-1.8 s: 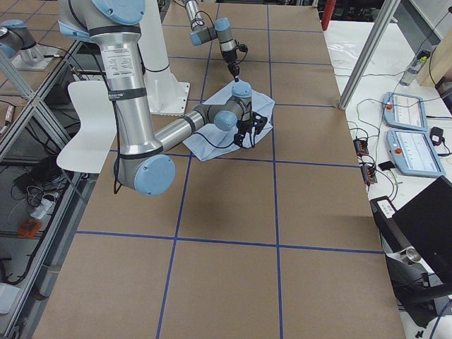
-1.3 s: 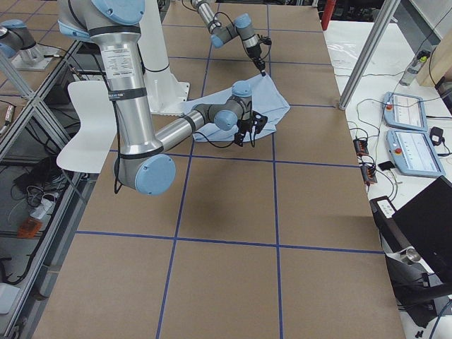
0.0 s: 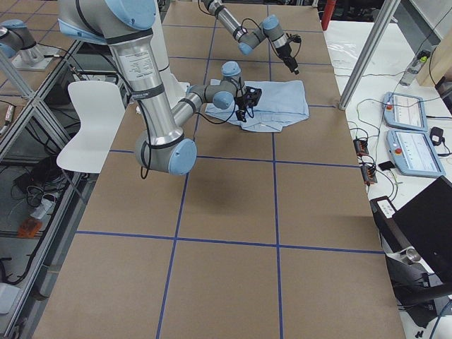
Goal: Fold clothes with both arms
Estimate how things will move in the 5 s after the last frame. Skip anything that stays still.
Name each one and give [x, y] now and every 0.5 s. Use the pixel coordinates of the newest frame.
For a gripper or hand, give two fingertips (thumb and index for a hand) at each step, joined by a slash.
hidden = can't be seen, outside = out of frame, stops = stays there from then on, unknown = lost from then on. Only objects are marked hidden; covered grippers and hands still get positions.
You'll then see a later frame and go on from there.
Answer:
robot's left gripper: [290, 70]/[294, 72] [285, 64]/[288, 66] [285, 64]/[288, 66] [285, 64]/[287, 66] [285, 64]/[287, 66] [285, 64]/[287, 66] [286, 62]/[288, 64] [286, 60]/[288, 62] stops
robot's right gripper: [248, 106]/[243, 119] [235, 104]/[239, 115] [223, 101]/[229, 111] [214, 103]/[220, 113] [213, 106]/[220, 116] [214, 113]/[221, 123] [205, 129]/[213, 139] [223, 115]/[230, 124] [231, 106]/[238, 115] [229, 105]/[236, 114] [226, 108]/[233, 117]

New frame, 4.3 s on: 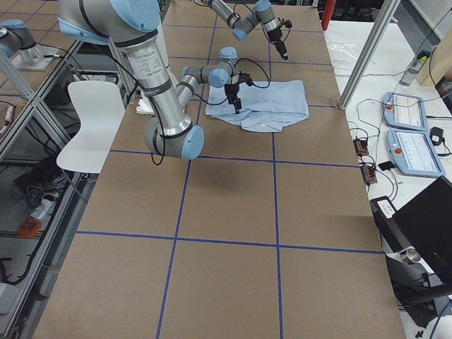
green-handled metal rod: hidden hidden hidden hidden hidden [38, 275] [40, 268] [45, 250] [53, 228] [58, 215] [63, 206]
hand on the left: outside outside outside [19, 324]/[18, 334] [30, 301]/[28, 313] [46, 266]/[44, 280] [54, 249]/[50, 264] [60, 234]/[55, 248] [66, 215]/[60, 227] [72, 204]/[66, 215] [79, 197]/[72, 207]
robot's right gripper: [231, 105]/[237, 114] [227, 107]/[233, 116] [226, 110]/[233, 118] [225, 116]/[231, 125] [226, 122]/[234, 130] [237, 109]/[246, 117] [245, 101]/[253, 108] [245, 106]/[253, 112] [243, 110]/[251, 116] [245, 118]/[254, 124] [245, 131]/[255, 137]

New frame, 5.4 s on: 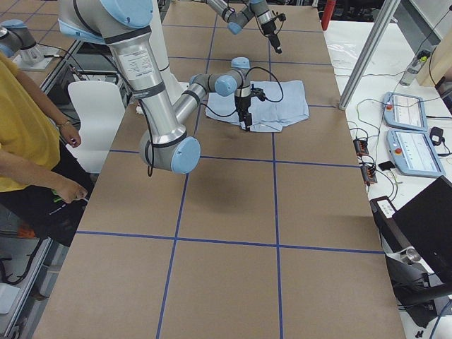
green-handled metal rod: [68, 198] [54, 206] [39, 213] [32, 217] [50, 210] [67, 202] [77, 192] [78, 181] [81, 178] [83, 176] [84, 176]
hand on the left: [85, 191]/[77, 200] [59, 190]/[52, 199] [33, 189]/[27, 198] [17, 188]/[12, 197] [40, 188]/[36, 197] [64, 188]/[60, 197] [76, 180]/[73, 189] [76, 165]/[73, 175] [78, 161]/[75, 171] [80, 157]/[77, 167] [81, 158]/[79, 168]
hand on the right: [72, 144]/[77, 146] outside outside outside outside outside [78, 185]/[81, 194] [77, 164]/[80, 175] [77, 158]/[82, 170] [78, 153]/[83, 167] [79, 155]/[85, 167]
robot's left gripper: [278, 53]/[281, 54] [278, 53]/[280, 54] [278, 53]/[280, 54] [278, 53]/[280, 54] [278, 53]/[280, 54] [278, 53]/[280, 54] [278, 53]/[280, 54] [278, 52]/[281, 53] [277, 50]/[280, 51] [263, 56]/[267, 56] [233, 67]/[238, 68]
robot's right gripper: [241, 122]/[247, 131] [228, 105]/[222, 116] [223, 103]/[212, 112] [221, 103]/[208, 111] [217, 104]/[204, 112] [214, 107]/[202, 114] [212, 109]/[204, 114] [213, 109]/[207, 112] stops

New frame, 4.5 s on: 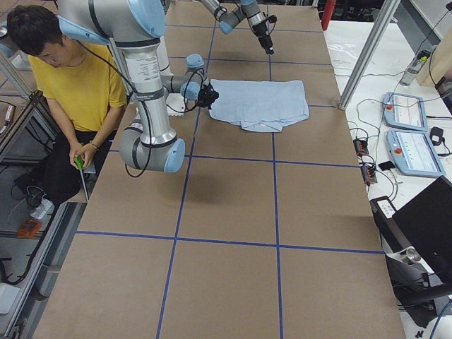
light blue shirt: [258, 105] [258, 105] [258, 105] [258, 105] [258, 104] [258, 104] [257, 103] [257, 103] [258, 102] [264, 104] [271, 105]
hand on the left: [80, 157]/[77, 167] [81, 158]/[79, 168] [82, 159]/[80, 169] [81, 157]/[78, 168] [79, 154]/[75, 166] [77, 151]/[73, 163] [75, 148]/[71, 160] stops
robot's left gripper: [265, 55]/[269, 56] [236, 66]/[241, 66] [217, 76]/[222, 77] [215, 78]/[220, 80] [213, 80]/[218, 82] [213, 82]/[215, 83] [213, 81]/[213, 81] [210, 69]/[210, 69] [224, 60]/[224, 60] [253, 63]/[253, 63] [278, 73]/[278, 73]
robot's right gripper: [210, 110]/[210, 110] [210, 109]/[210, 110] [209, 109]/[209, 109] [209, 109]/[209, 109] [209, 109]/[209, 109] [209, 109]/[209, 109] [208, 109]/[208, 109] [207, 101]/[206, 102] [225, 94]/[225, 94] [254, 99]/[254, 99] [283, 103]/[283, 103]

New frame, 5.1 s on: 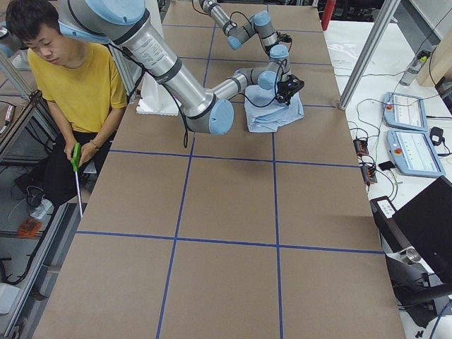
robot's left gripper: [282, 74]/[282, 74] [288, 77]/[288, 77] [290, 79]/[290, 79] [292, 74]/[295, 76] [292, 67]/[295, 69] [287, 47]/[287, 50] [283, 18]/[279, 22] [270, 7]/[264, 13] [263, 5]/[258, 11] [256, 3]/[250, 8] [253, 4]/[247, 9]
robot's right gripper: [288, 105]/[288, 105] [295, 110]/[295, 110] [296, 111]/[295, 111] [302, 108]/[296, 115] [311, 121]/[303, 133] [311, 154]/[311, 171] [305, 186]/[311, 207] [291, 202]/[297, 225] [293, 202]/[299, 224] [295, 204]/[301, 225] [290, 205]/[297, 226]

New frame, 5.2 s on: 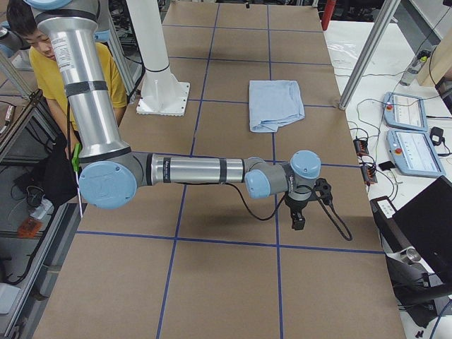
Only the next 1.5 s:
robot's left gripper: [254, 4]/[248, 9] [255, 2]/[250, 7] outside/[252, 1] outside
robot's right gripper: [288, 205]/[294, 226] [285, 204]/[289, 226] [287, 191]/[290, 214] [282, 193]/[284, 215]

